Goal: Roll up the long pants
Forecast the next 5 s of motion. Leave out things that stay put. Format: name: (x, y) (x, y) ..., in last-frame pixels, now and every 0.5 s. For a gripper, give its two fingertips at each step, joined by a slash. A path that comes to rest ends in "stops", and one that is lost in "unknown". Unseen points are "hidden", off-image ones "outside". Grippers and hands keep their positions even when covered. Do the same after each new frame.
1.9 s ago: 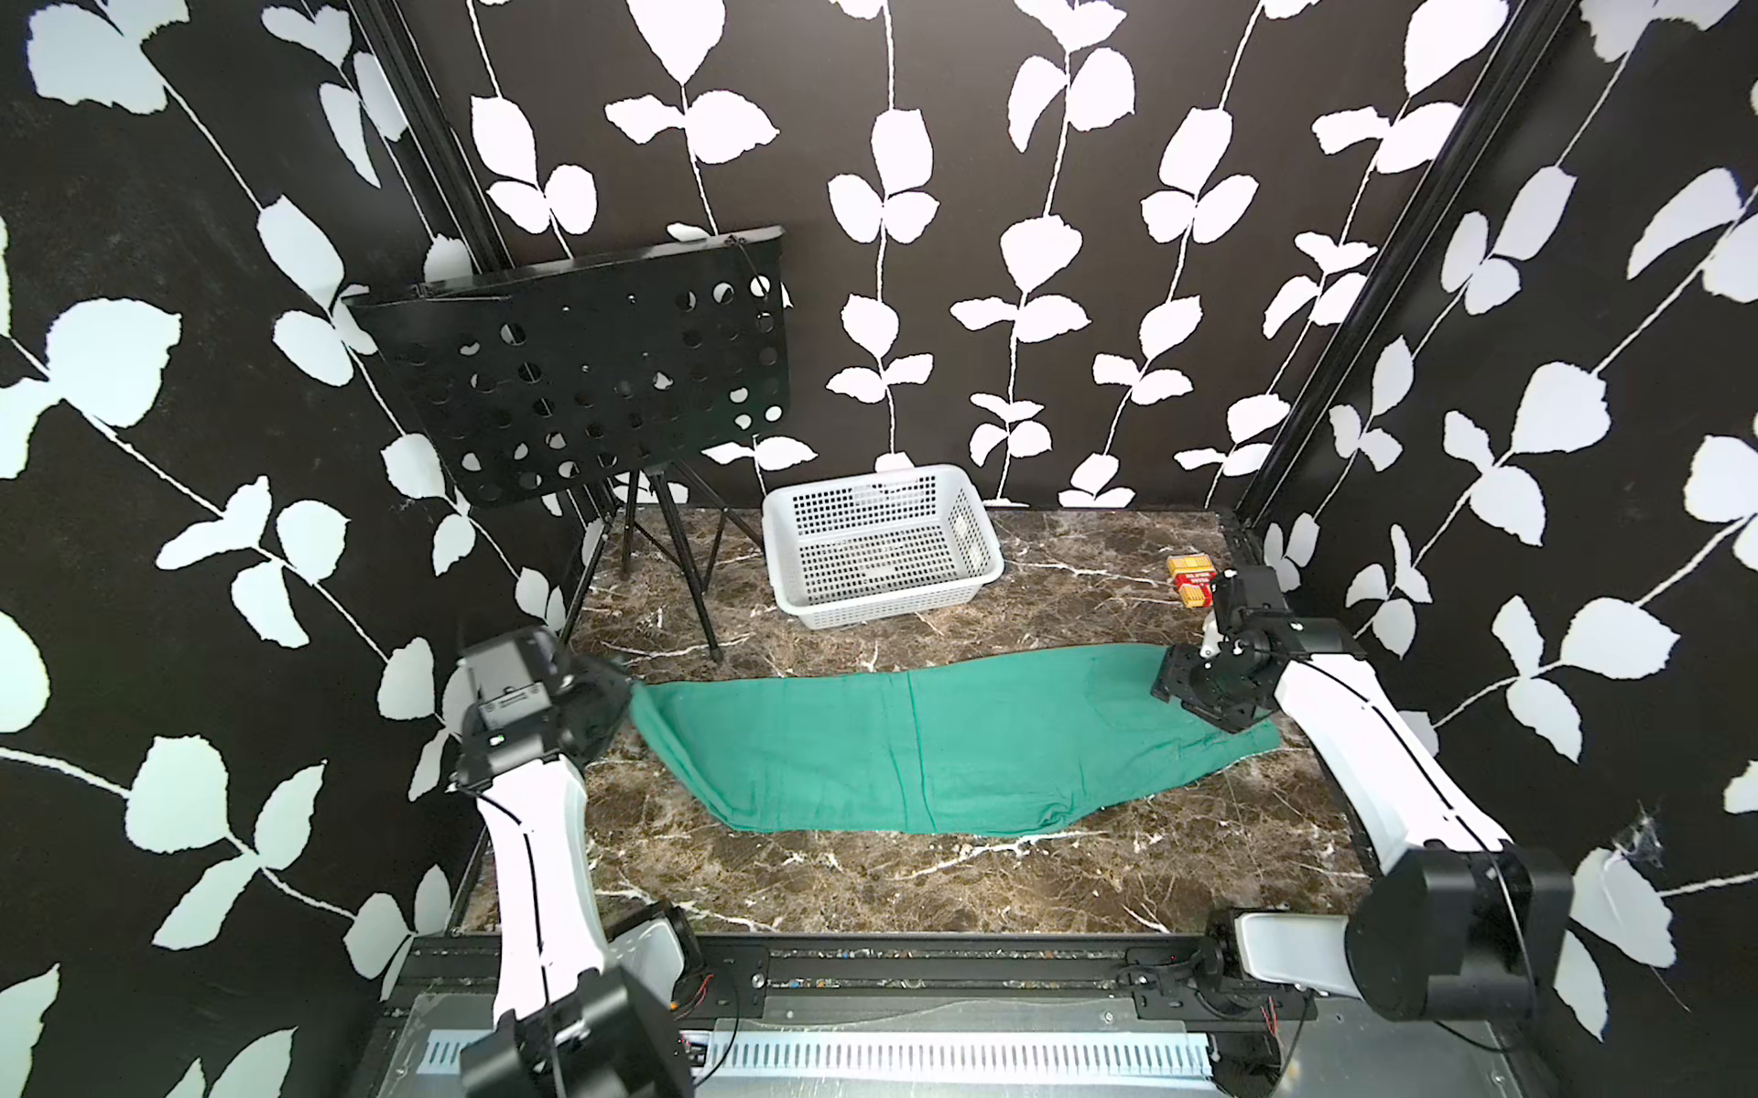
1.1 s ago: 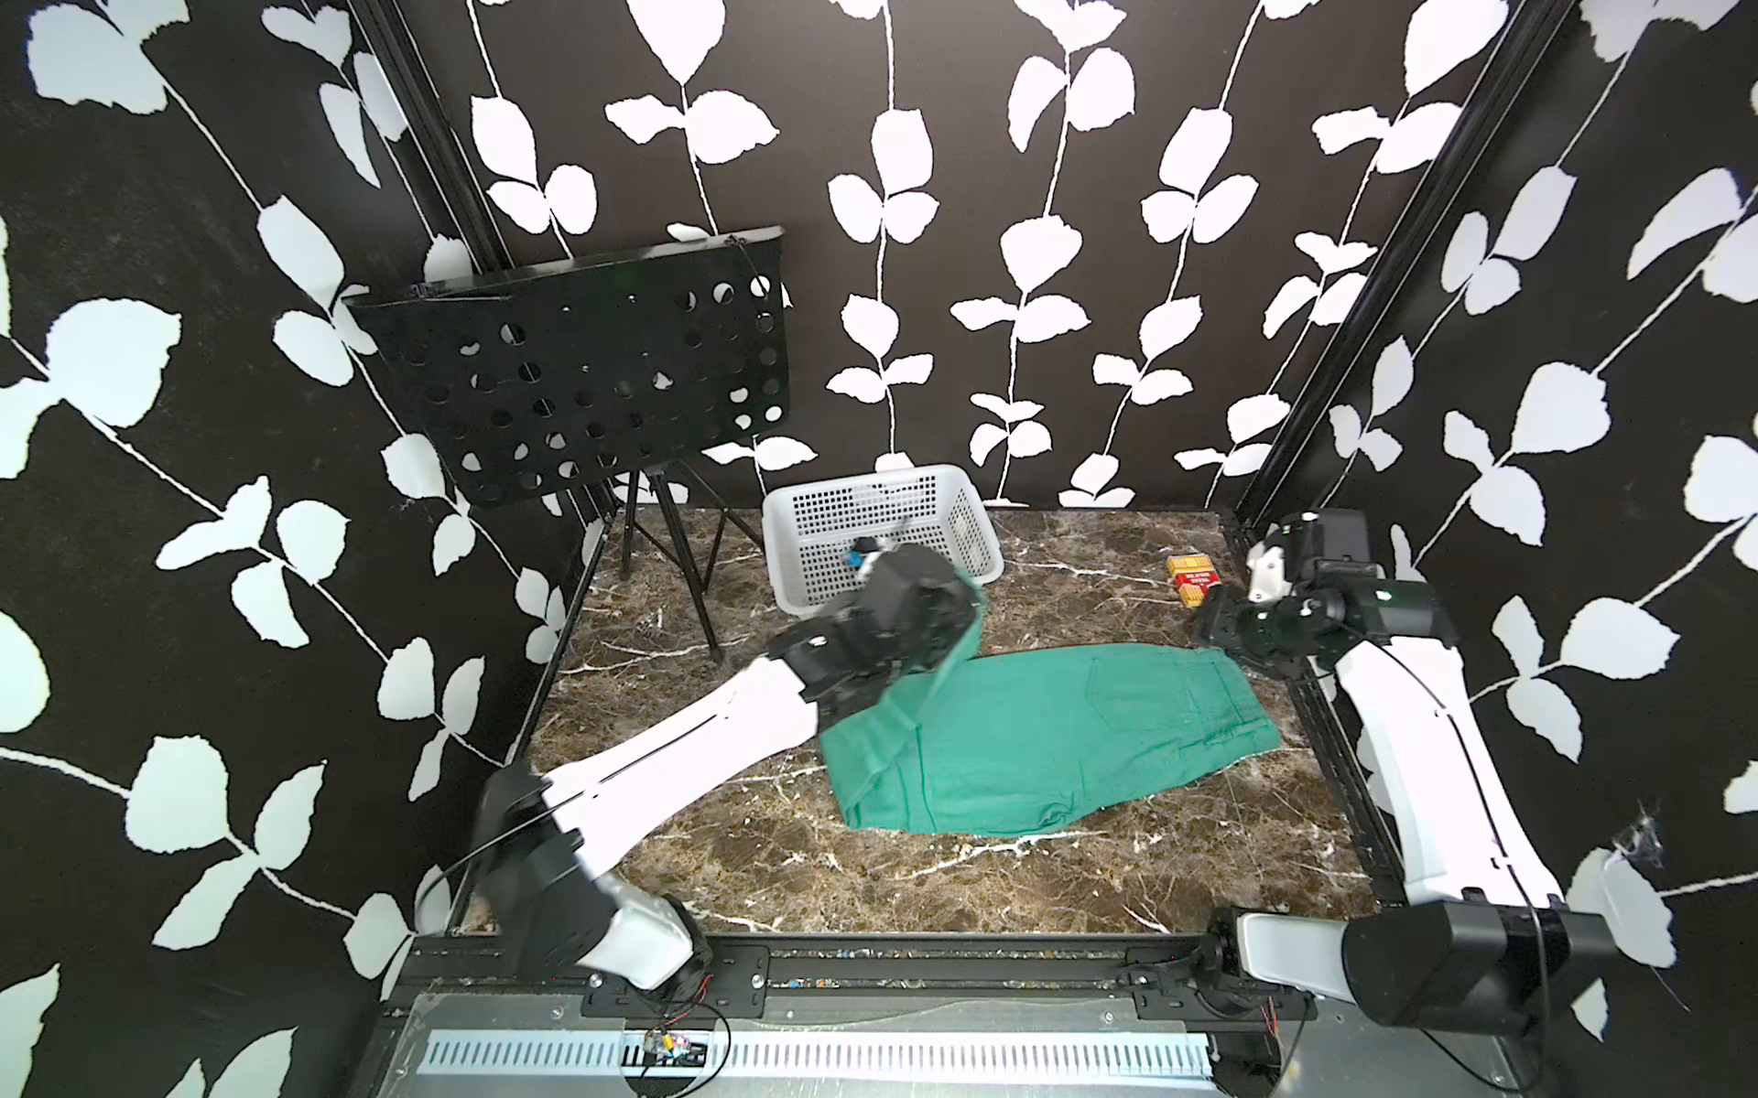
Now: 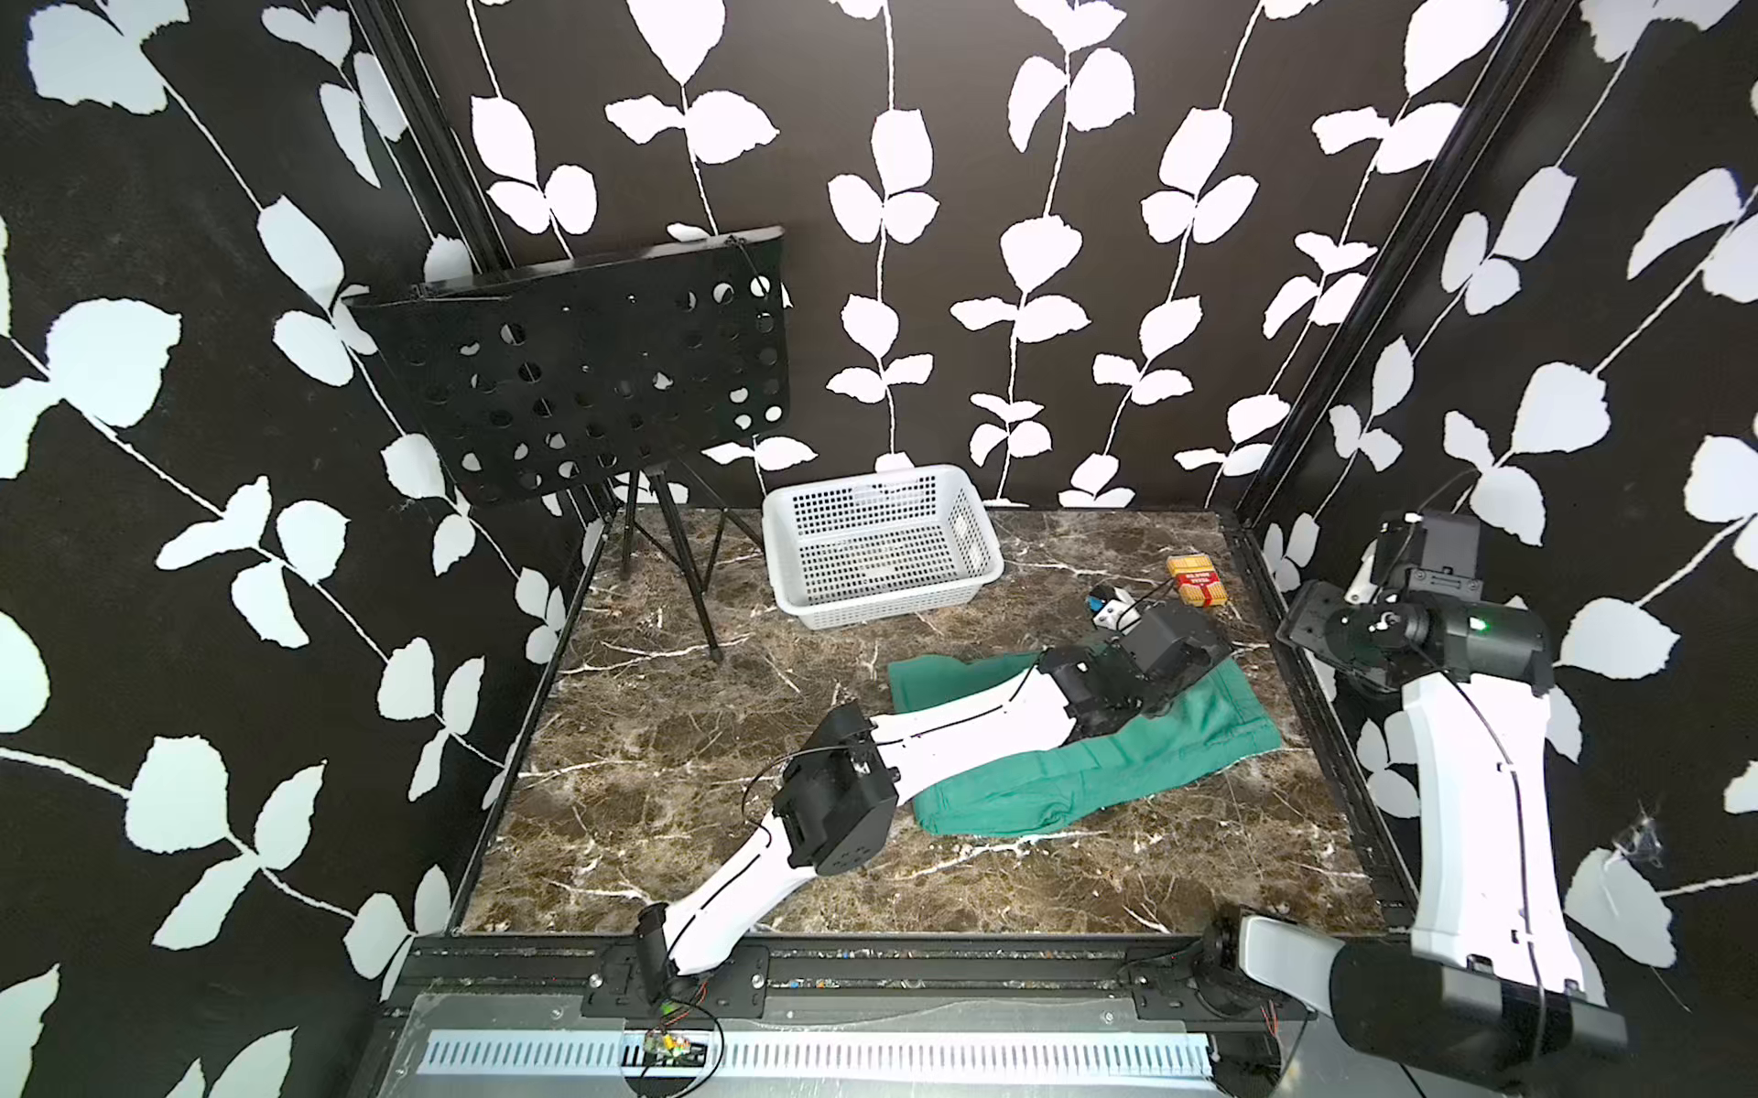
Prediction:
green long pants: (1069, 736) (1069, 736) (1055, 737) (1003, 741) (951, 745) (936, 747) (939, 747) (963, 749) (984, 751) (1002, 754) (1021, 760)
robot's left gripper: (1171, 670)/(1224, 625) (952, 719)/(1005, 699) (921, 796)/(954, 785) (846, 765)/(847, 764) (754, 758)/(794, 734) (789, 739)/(825, 712) (821, 738)/(855, 712) (853, 734)/(888, 708) (847, 726)/(882, 699) (803, 691)/(849, 676) (833, 719)/(869, 711)
robot's right gripper: (1294, 619)/(1346, 648) (1262, 624)/(1307, 651) (1211, 661)/(1251, 685) (1164, 674)/(1205, 696) (1053, 699)/(1096, 718) (1035, 703)/(1069, 720) (1060, 692)/(1062, 693) (1100, 690)/(1102, 691) (1128, 697)/(1130, 698) (1143, 701)/(1145, 702) (1187, 713)/(1189, 715)

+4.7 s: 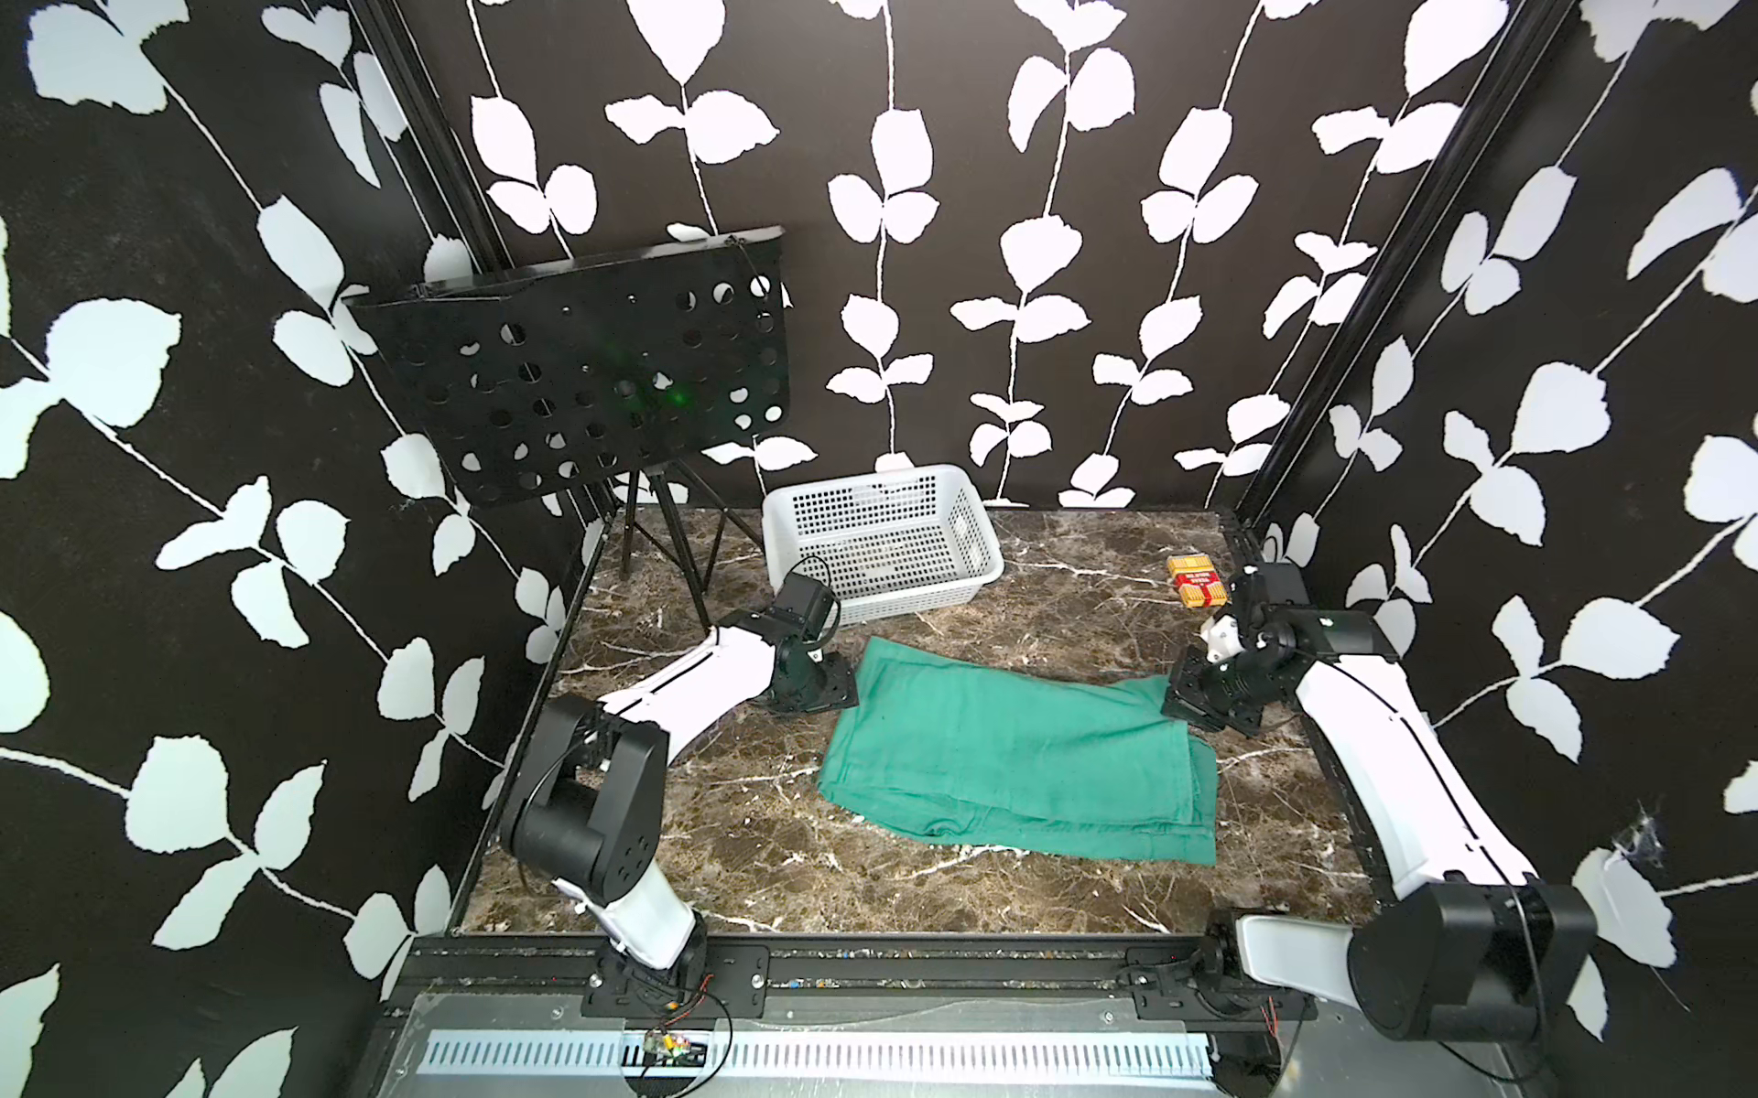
green long pants: (1016, 758) (1026, 761) (1036, 765) (1011, 766) (974, 766) (942, 766) (940, 770) (937, 776) (937, 780) (927, 786) (920, 788)
robot's left gripper: (812, 709)/(857, 699) (852, 717)/(882, 709) (869, 723)/(870, 723) (799, 705)/(800, 704) (748, 704)/(801, 694) (800, 707)/(840, 689) (775, 740)/(815, 717) (762, 710)/(803, 687) (811, 720)/(848, 691) (793, 741)/(823, 703) (780, 751)/(810, 713)
robot's right gripper: (1166, 707)/(1168, 708) (1191, 720)/(1193, 722) (1191, 722)/(1193, 724) (1145, 717)/(1148, 718) (1090, 710)/(1110, 724) (1125, 726)/(1165, 749) (1117, 818)/(1139, 835) (1135, 725)/(1163, 744) (1096, 741)/(1119, 758) (1098, 708)/(1134, 727) (1096, 803)/(1129, 824)

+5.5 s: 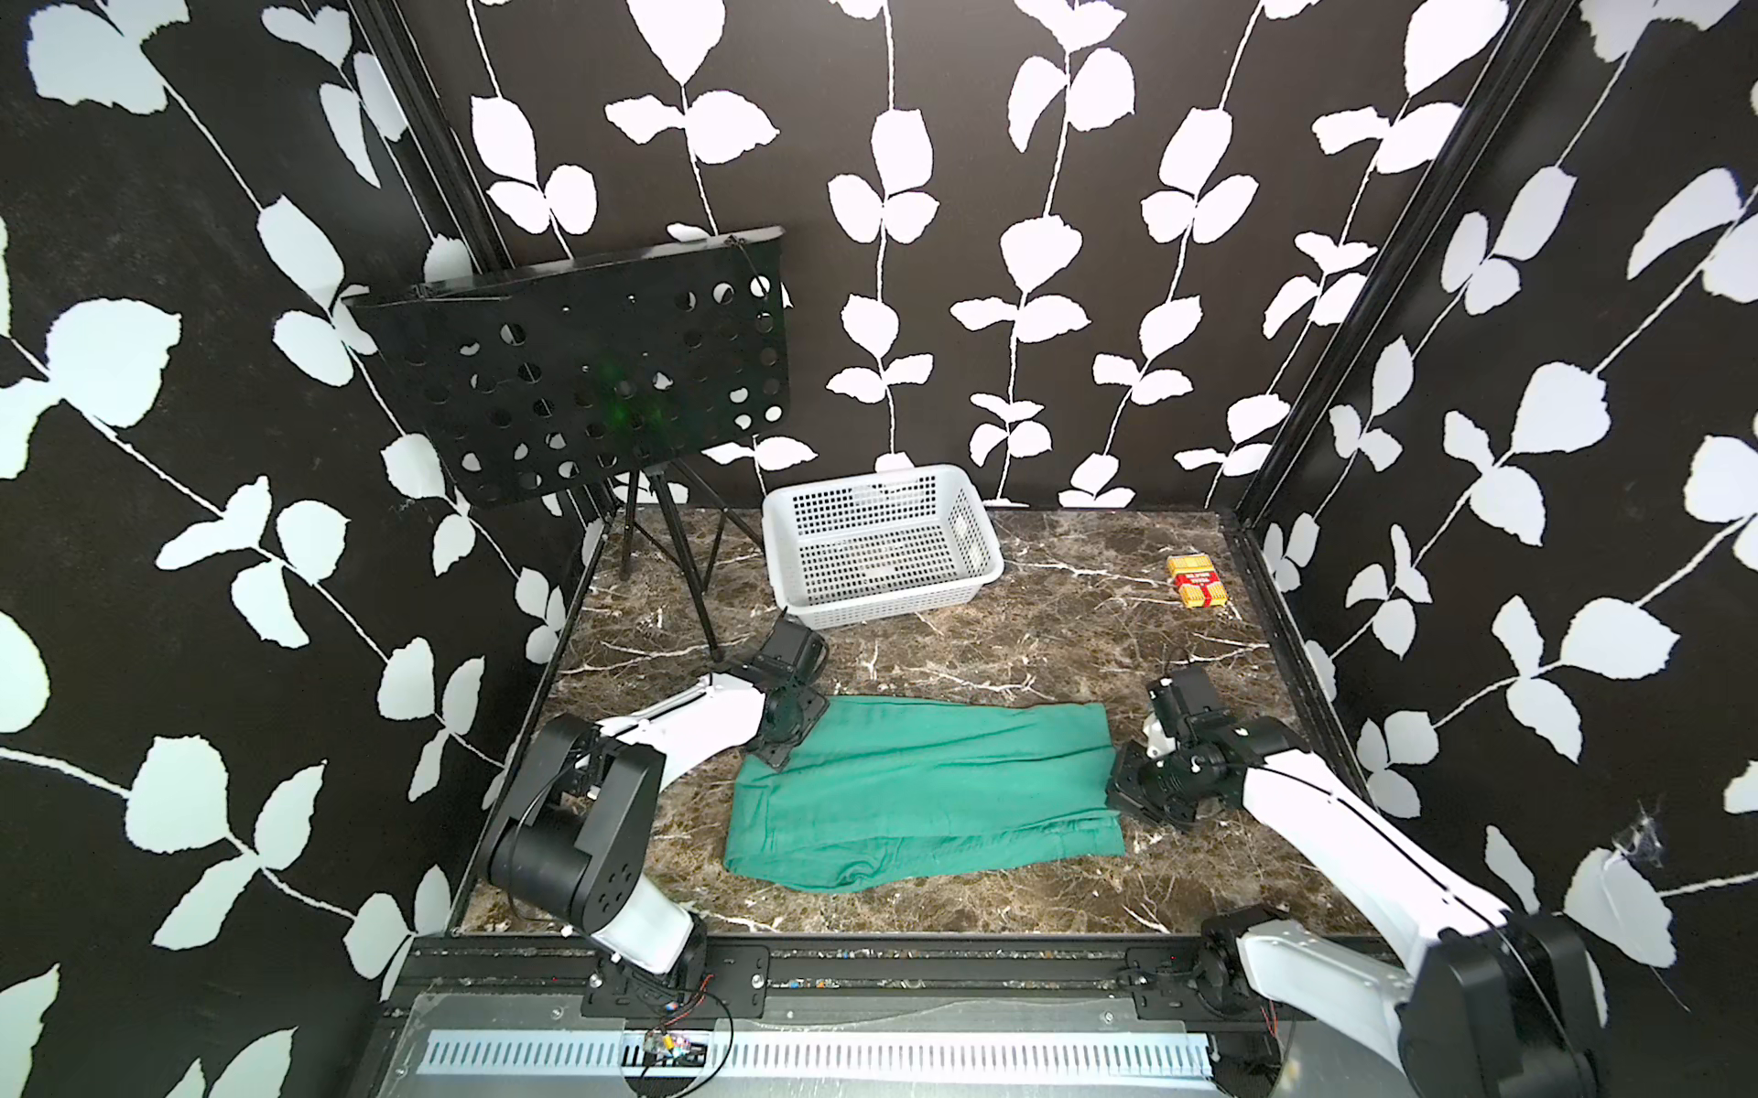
green long pants: (920, 788) (921, 788) (923, 791) (926, 796) (923, 796) (923, 796) (940, 762) (944, 757) (950, 750) (980, 731) (1009, 714)
robot's left gripper: (780, 753)/(807, 715) (781, 752)/(805, 713) (781, 752)/(806, 713) (781, 754)/(806, 714) (776, 745)/(810, 702) (747, 737)/(783, 695) (748, 766)/(792, 731) (770, 778)/(808, 743) (762, 784)/(796, 745) (783, 775)/(827, 739) (851, 763)/(889, 739)
robot's right gripper: (1109, 796)/(1110, 797) (1128, 834)/(1129, 834) (1120, 735)/(1155, 752) (1085, 836)/(1095, 843) (1080, 724)/(1101, 736) (1056, 721)/(1073, 731) (1051, 604)/(1083, 619) (1101, 719)/(1136, 750) (1106, 716)/(1113, 725) (1123, 606)/(1153, 637) (1093, 724)/(1131, 758)

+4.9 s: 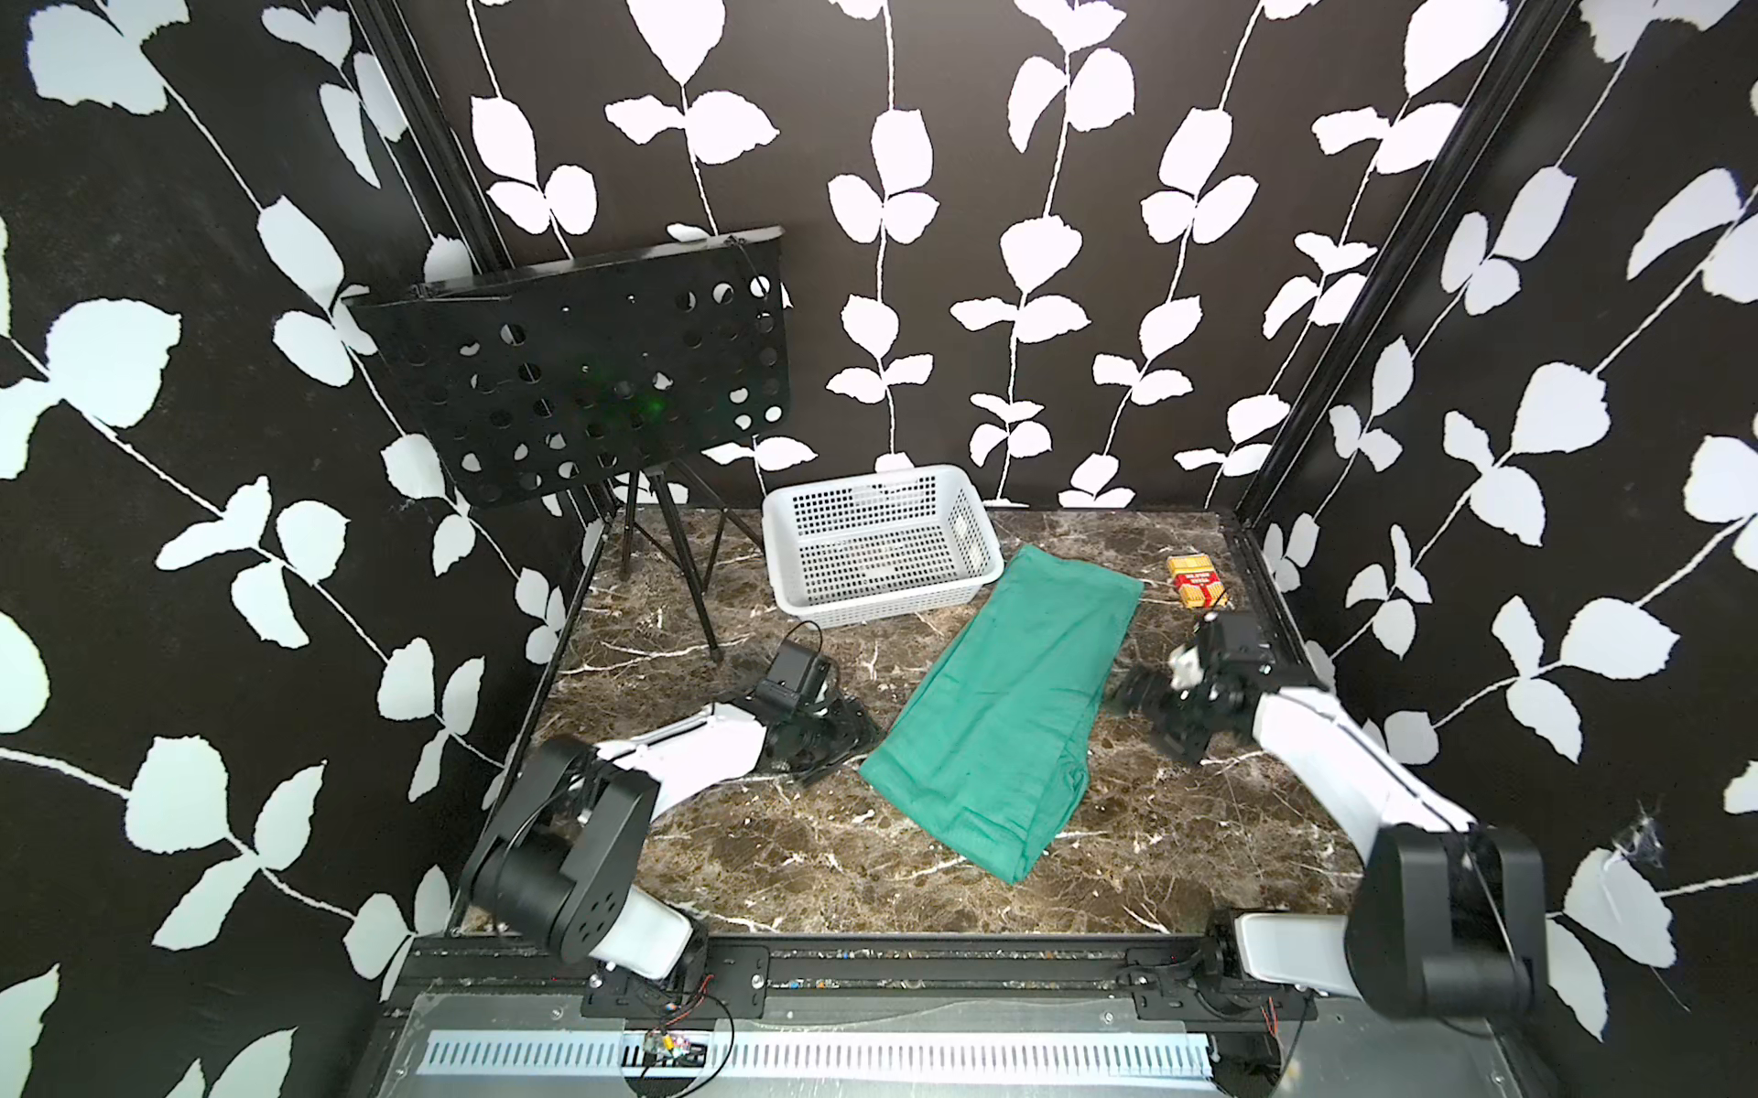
robot's left gripper: (843, 764)/(884, 737) (876, 765)/(896, 753) (893, 787)/(900, 784) (891, 791)/(892, 791) (841, 814)/(863, 800) (912, 733)/(936, 720) (920, 747)/(944, 729) (974, 656)/(1002, 642) (968, 678)/(994, 662) (908, 661)/(936, 642) (788, 786)/(813, 757)
robot's right gripper: (1106, 698)/(1145, 734) (1069, 761)/(1100, 789) (1058, 801)/(1094, 825) (1044, 872)/(1058, 881) (1066, 858)/(1101, 879) (1047, 765)/(1071, 774) (1068, 750)/(1089, 762) (1047, 676)/(1066, 686) (1066, 674)/(1086, 688) (992, 736)/(1021, 719) (978, 865)/(1001, 831)

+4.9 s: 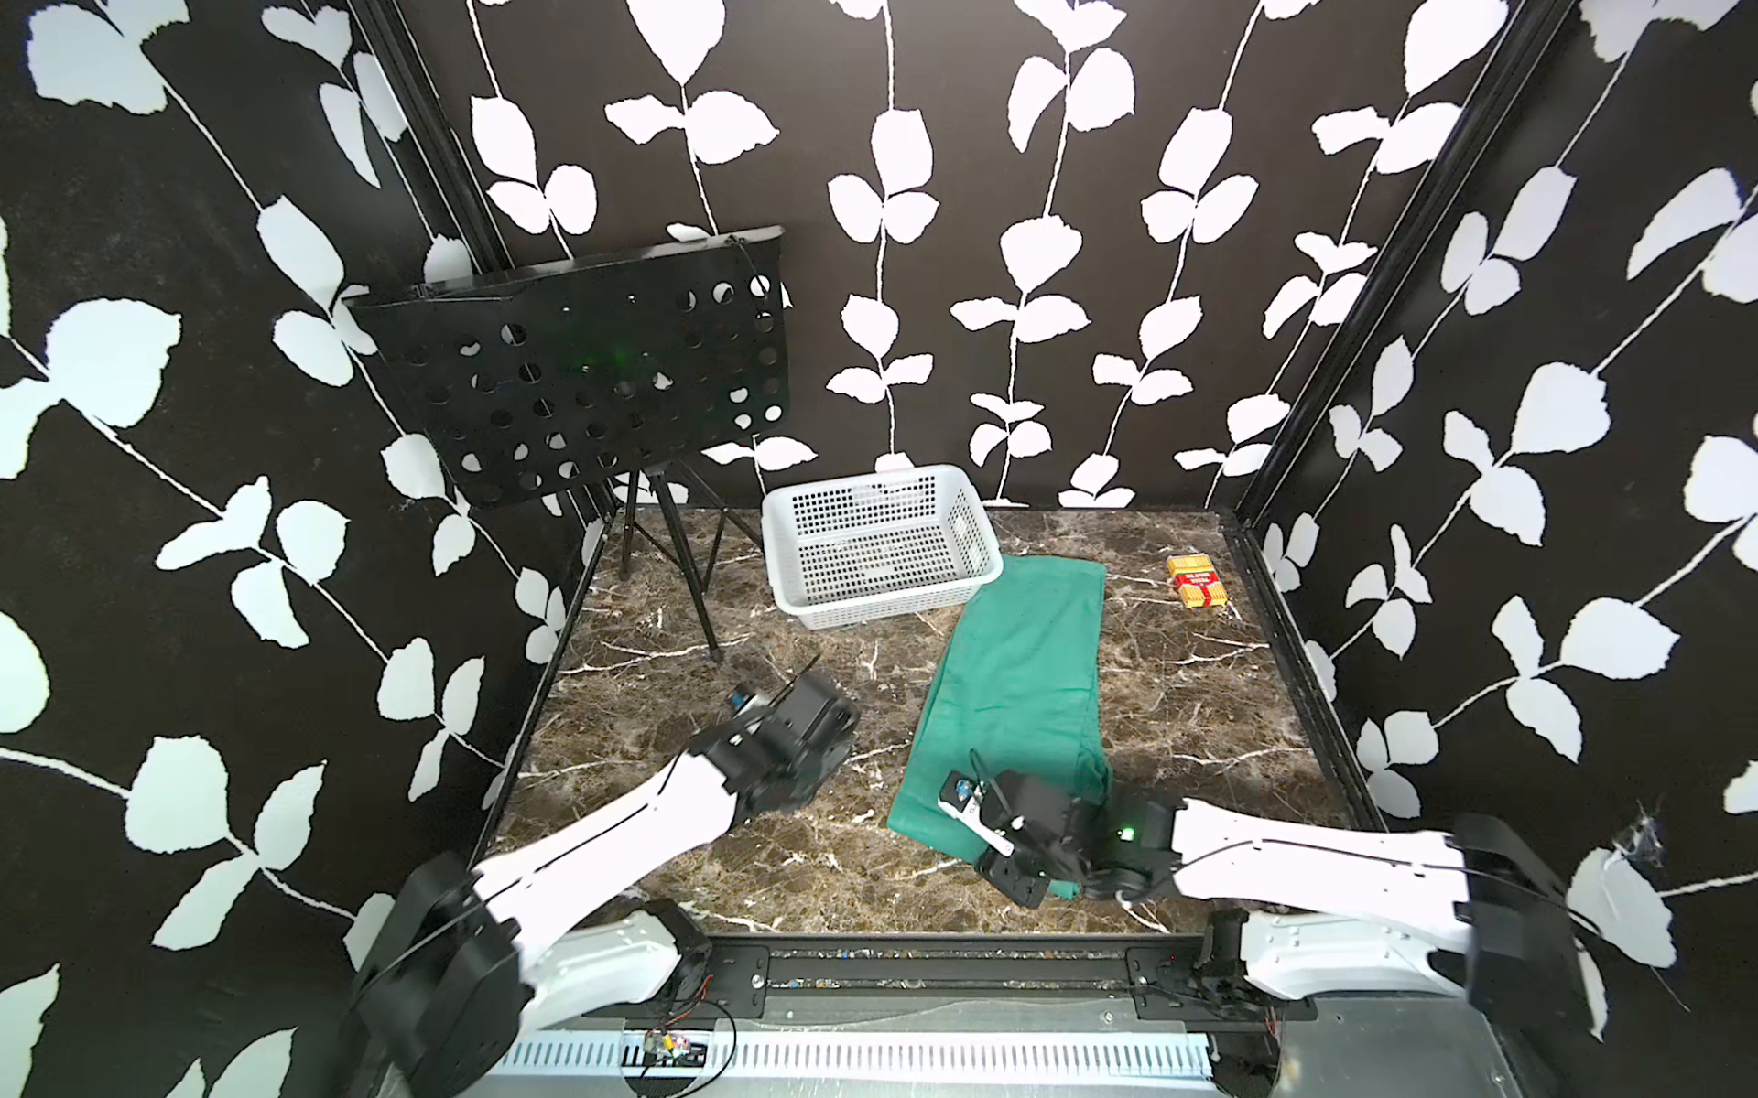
robot's left gripper: (809, 768)/(834, 742) (767, 810)/(791, 777) (827, 847)/(858, 812) (877, 822)/(886, 810) (860, 812)/(861, 811) (825, 829)/(850, 795) (848, 841)/(873, 803) (889, 793)/(890, 792) (894, 797)/(895, 796) (871, 797)/(892, 768) (870, 804)/(884, 790)
robot's right gripper: (974, 862)/(996, 825) (981, 855)/(987, 848) (934, 861)/(958, 836) (987, 853)/(1012, 831) (958, 899)/(976, 860) (946, 871)/(947, 869) (947, 870)/(947, 869) (972, 889)/(993, 860) (948, 867)/(966, 838) (950, 851)/(951, 849) (963, 843)/(964, 843)

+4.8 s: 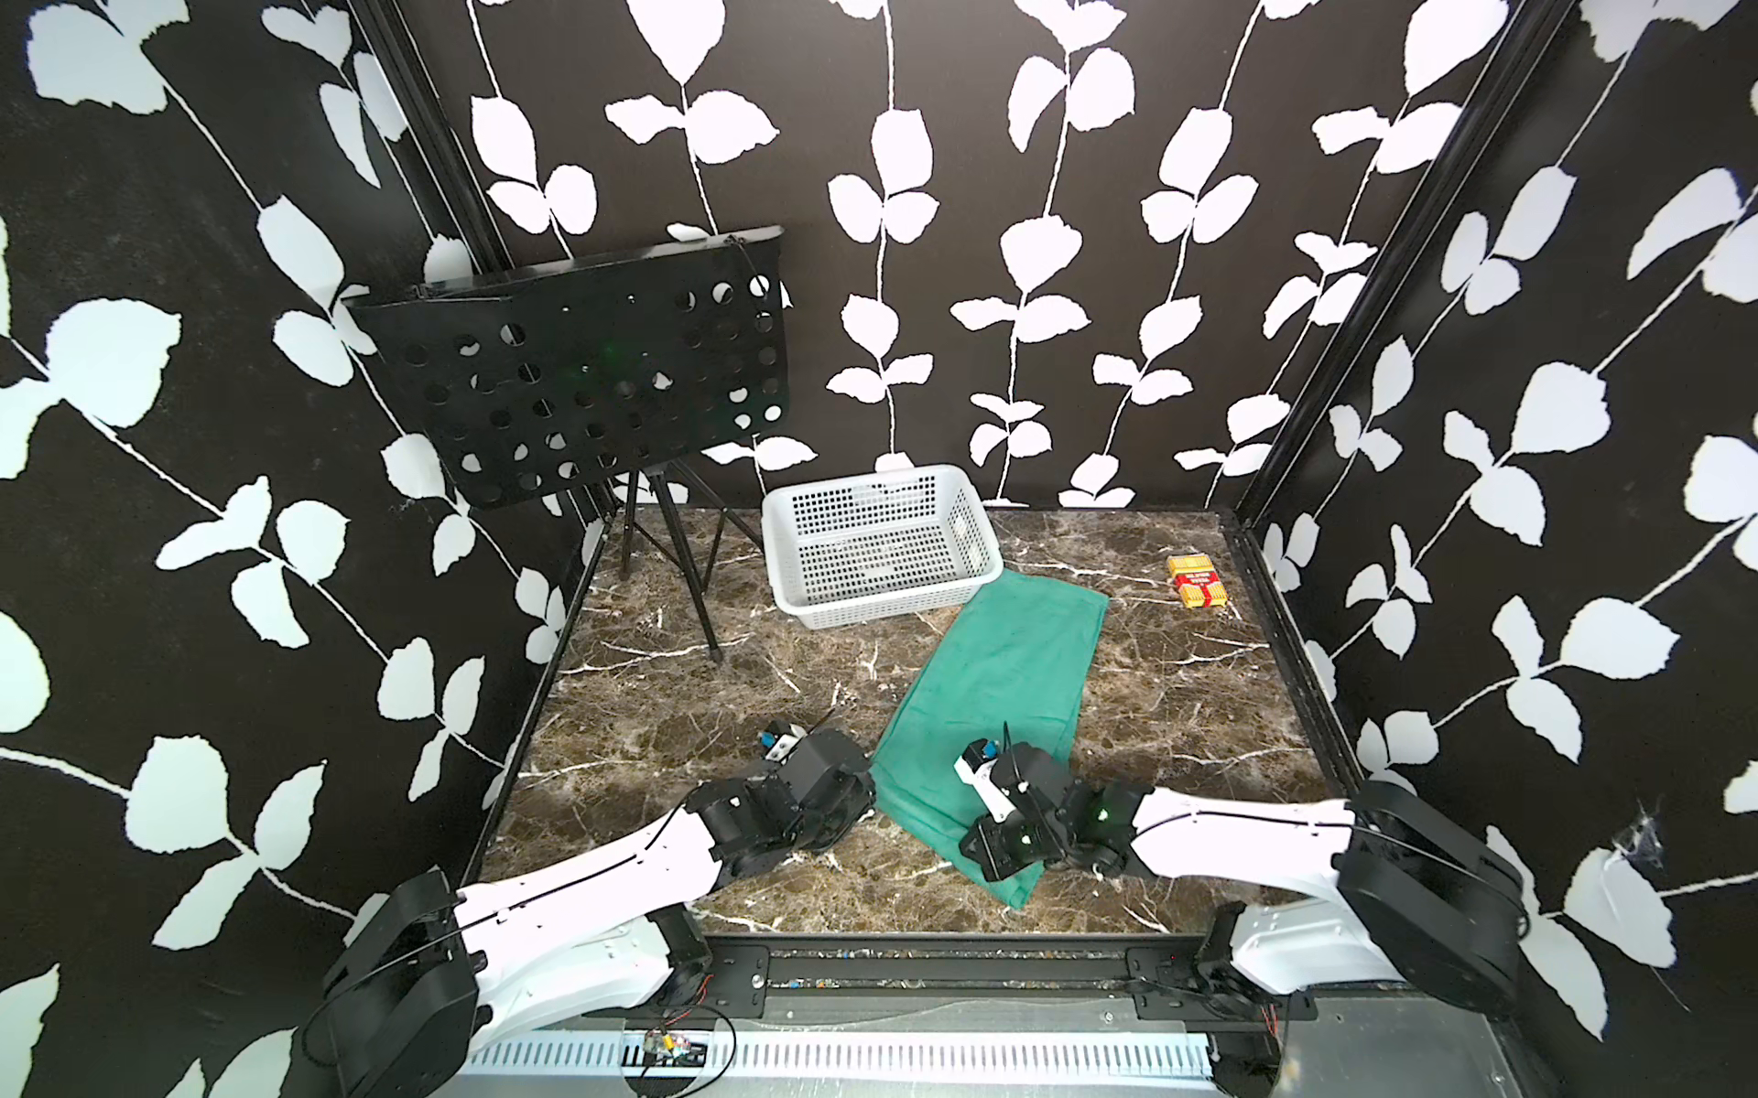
robot's left gripper: (862, 795)/(873, 783) (888, 816)/(906, 801) (898, 812)/(917, 795) (895, 813)/(912, 797) (890, 815)/(909, 796) (878, 821)/(917, 781) (897, 789)/(901, 785) (883, 796)/(886, 793) (872, 809)/(886, 793) (838, 808)/(870, 771) (881, 803)/(906, 777)
robot's right gripper: (962, 845)/(964, 845) (969, 842)/(970, 842) (984, 826)/(1009, 818) (965, 873)/(986, 835) (981, 845)/(984, 840) (969, 841)/(971, 839) (965, 850)/(979, 837) (937, 871)/(956, 831) (946, 841)/(949, 836) stops

